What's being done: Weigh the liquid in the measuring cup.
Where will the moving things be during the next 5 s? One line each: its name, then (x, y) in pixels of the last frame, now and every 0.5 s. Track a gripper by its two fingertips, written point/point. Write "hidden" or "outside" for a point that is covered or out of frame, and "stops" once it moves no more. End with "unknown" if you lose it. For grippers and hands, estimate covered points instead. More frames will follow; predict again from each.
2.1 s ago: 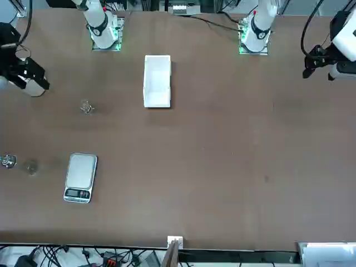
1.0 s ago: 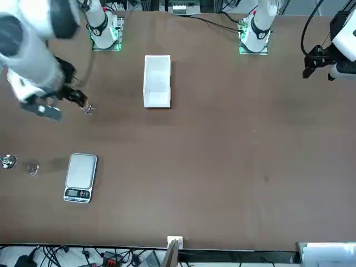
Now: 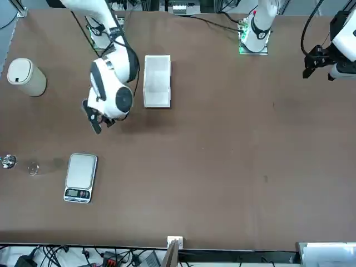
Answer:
small clear measuring cup: hidden hidden hidden (87, 107) (87, 107) (87, 107) (87, 107) (87, 107) (86, 107) (85, 112) (83, 118)
left gripper: (107, 125)/(92, 110) (102, 124)/(91, 109) (98, 123)/(89, 107) (94, 121)/(88, 105) (90, 120)/(87, 104) (86, 118)/(87, 103) (83, 116)/(87, 101) (82, 115)/(87, 100) (82, 114)/(87, 101) (81, 119)/(85, 106) (80, 126)/(83, 113)

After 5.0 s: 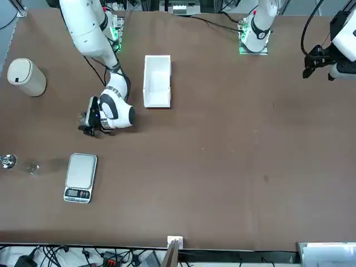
small clear measuring cup: (83, 118) (80, 137) (77, 154) (76, 167) (76, 173) stops
left gripper: (80, 126)/(83, 113) (79, 146)/(81, 132) (78, 163)/(77, 149) (77, 177)/(73, 163) (76, 182)/(72, 168) (77, 183)/(72, 167) (83, 183)/(76, 165) (99, 175)/(88, 160) (93, 159)/(78, 147) (79, 140)/(60, 132) (66, 121)/(44, 116)

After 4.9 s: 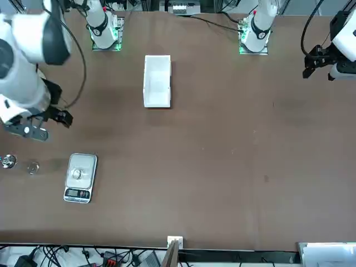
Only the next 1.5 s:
left gripper: (68, 126)/(46, 120) (60, 107)/(36, 103) (45, 83)/(21, 82) (42, 73)/(18, 74)

